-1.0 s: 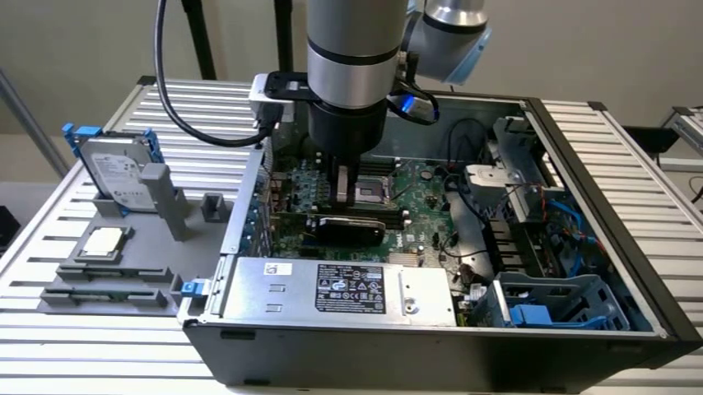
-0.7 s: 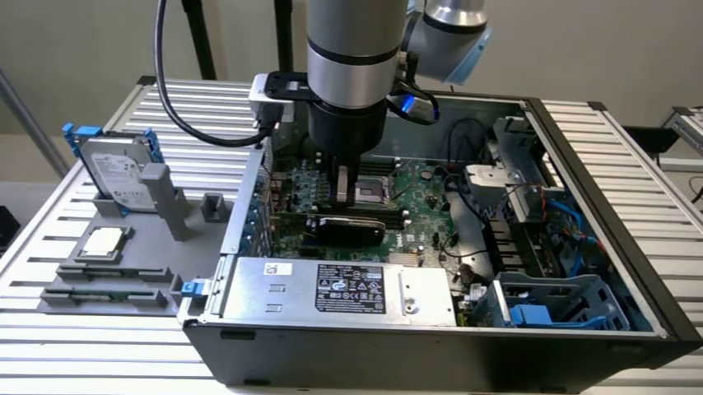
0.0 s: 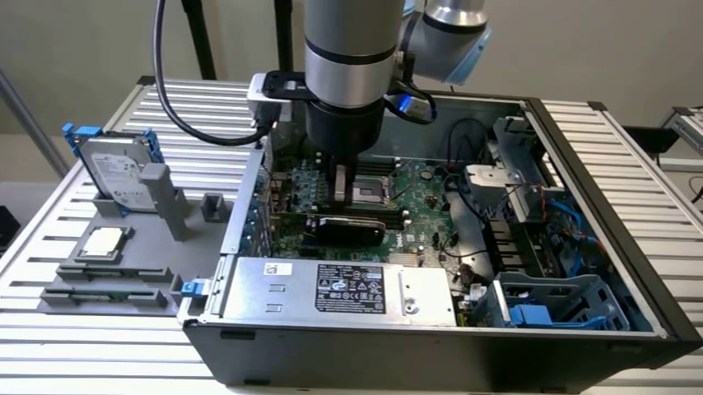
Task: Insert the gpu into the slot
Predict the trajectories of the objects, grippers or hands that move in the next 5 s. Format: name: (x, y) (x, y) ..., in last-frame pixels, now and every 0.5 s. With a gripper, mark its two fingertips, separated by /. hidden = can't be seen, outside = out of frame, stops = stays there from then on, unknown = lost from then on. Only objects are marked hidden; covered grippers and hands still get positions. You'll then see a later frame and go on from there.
robot gripper: (339, 210)/(339, 204) (335, 210)/(335, 204) (333, 210)/(333, 205) (332, 213)/(332, 207) (332, 215)/(332, 210) (332, 217)/(332, 212) (332, 221)/(332, 215) (332, 210)/(332, 204) (333, 200)/(333, 195) (334, 192)/(334, 187) (334, 192)/(334, 187)

